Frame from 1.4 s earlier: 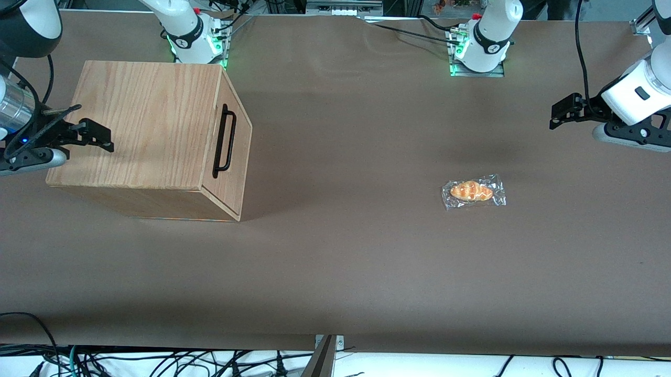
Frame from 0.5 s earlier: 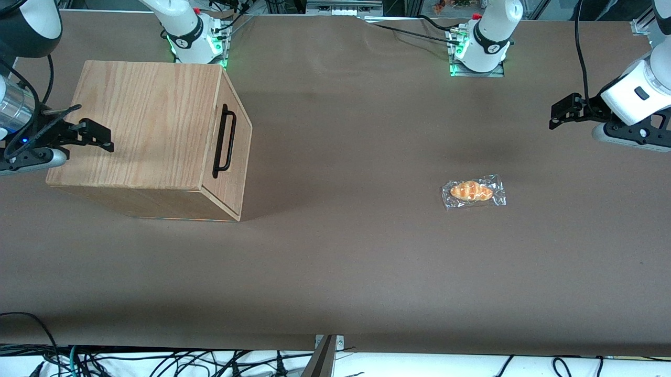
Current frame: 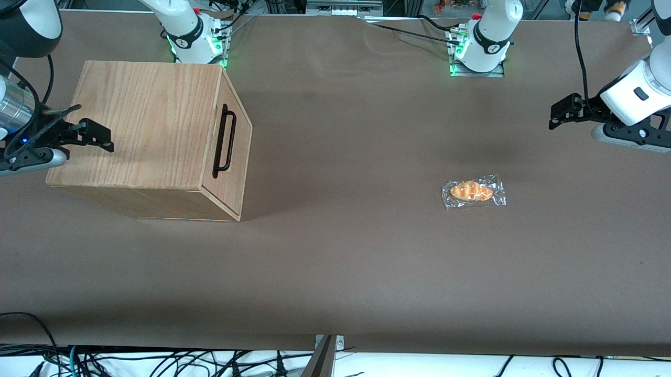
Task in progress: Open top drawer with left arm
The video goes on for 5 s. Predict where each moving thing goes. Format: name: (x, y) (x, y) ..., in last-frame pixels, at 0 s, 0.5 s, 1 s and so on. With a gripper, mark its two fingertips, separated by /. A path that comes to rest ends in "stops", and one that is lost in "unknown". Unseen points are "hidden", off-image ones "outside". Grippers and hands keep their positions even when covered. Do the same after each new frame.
gripper: (552, 125)/(594, 132) (552, 125)/(593, 132) (551, 126)/(593, 133) (500, 134)/(537, 141) (392, 126)/(426, 134) (313, 120)/(347, 124) (272, 109)/(305, 113) (244, 115)/(277, 119) (233, 117)/(265, 120) (225, 117)/(256, 120) (225, 121)/(256, 123)

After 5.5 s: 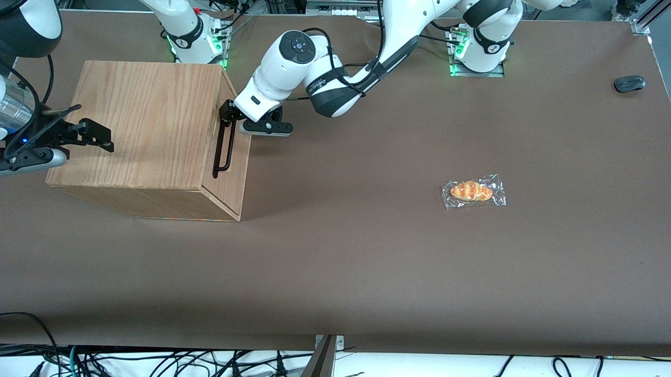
wooden top drawer with black handle: (155, 135) (155, 135) (155, 135) (155, 135) (156, 135) (157, 135) (159, 135) (163, 135) (169, 135) (173, 135) (175, 135)
gripper: (226, 124)/(257, 126) (227, 126)/(258, 128) (228, 128)/(259, 130) (229, 128)/(260, 131) (229, 128)/(261, 132) (231, 128)/(262, 132) (233, 128)/(264, 132) (236, 128)/(267, 133) (243, 130)/(274, 135) (247, 132)/(278, 137) (249, 133)/(280, 138)

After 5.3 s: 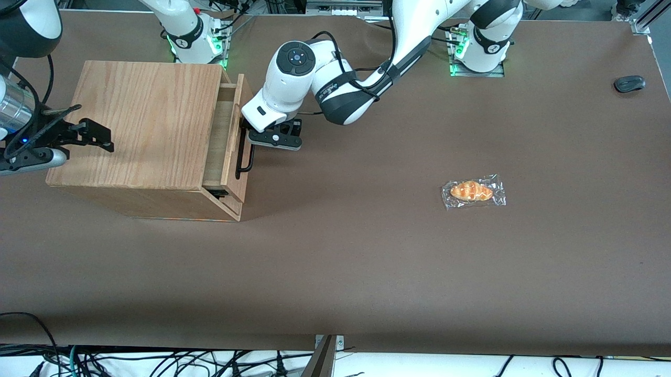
wooden top drawer with black handle: (176, 135) (178, 135) (180, 135) (182, 135) (187, 136) (190, 136) stops
gripper: (251, 134)/(282, 139) (253, 134)/(285, 139) (255, 134)/(286, 139) (256, 134)/(287, 139) (262, 141)/(294, 146) (262, 141)/(294, 146) (264, 140)/(296, 145) (266, 141)/(297, 146) (268, 142)/(300, 147) (268, 142)/(300, 147) (263, 137)/(296, 141)

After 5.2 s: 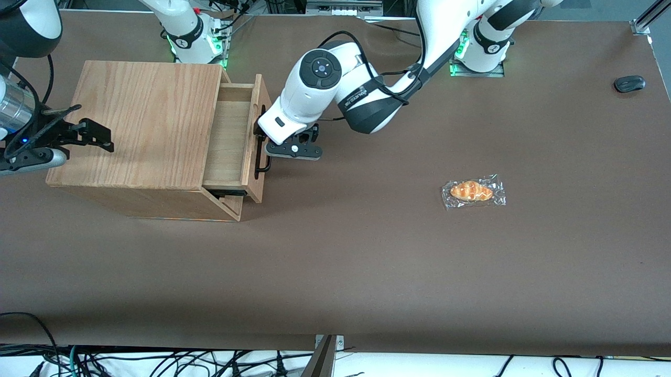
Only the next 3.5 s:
gripper: (263, 138)/(296, 142) (279, 151)/(313, 152) (344, 182)/(379, 178) (414, 207)/(447, 204) (462, 215)/(494, 216) (530, 192)/(565, 201) (563, 121)/(604, 135) (568, 119)/(611, 133)

